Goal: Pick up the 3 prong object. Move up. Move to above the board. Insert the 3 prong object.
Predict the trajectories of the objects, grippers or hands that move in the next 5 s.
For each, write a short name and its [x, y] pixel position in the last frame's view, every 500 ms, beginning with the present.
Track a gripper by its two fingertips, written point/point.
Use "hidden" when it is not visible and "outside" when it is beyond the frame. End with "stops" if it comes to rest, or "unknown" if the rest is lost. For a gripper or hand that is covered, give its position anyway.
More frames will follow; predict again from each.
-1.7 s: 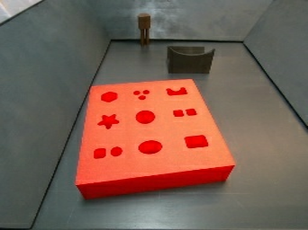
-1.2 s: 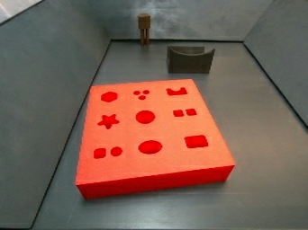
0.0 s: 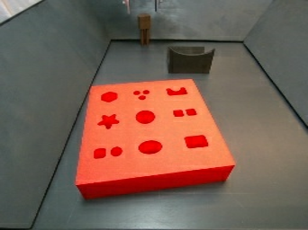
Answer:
brown three-prong peg: [144, 28] [145, 28] [145, 28] [145, 25] [146, 17] [146, 9] [146, 2] hidden hidden hidden hidden
gripper: [156, 12]/[132, 14] [156, 24]/[133, 26] [150, 23]/[140, 24] [150, 23]/[140, 24] [152, 18]/[141, 19] [152, 4]/[141, 5] outside outside outside outside outside

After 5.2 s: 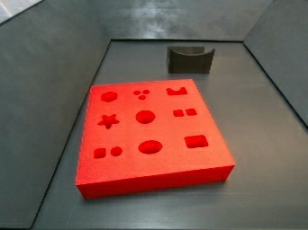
brown three-prong peg: hidden hidden [145, 0] [135, 4] [124, 8] [127, 19] [133, 32] [140, 45] [144, 58] [143, 64] [140, 67]
gripper: outside outside outside outside outside [144, 14]/[120, 11] [152, 36]/[130, 33] [154, 41]/[133, 37] [160, 58]/[142, 54] [155, 64]/[139, 58] [157, 66]/[143, 59]

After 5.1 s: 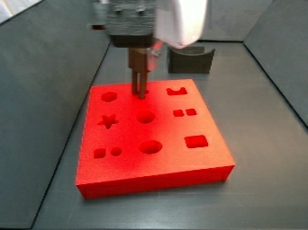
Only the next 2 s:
brown three-prong peg: [139, 68] [136, 70] [138, 70] [140, 77] [140, 83]
gripper: [152, 67]/[139, 60] [146, 70]/[135, 62] [151, 67]/[139, 60] [151, 75]/[139, 67] [150, 85]/[139, 77]

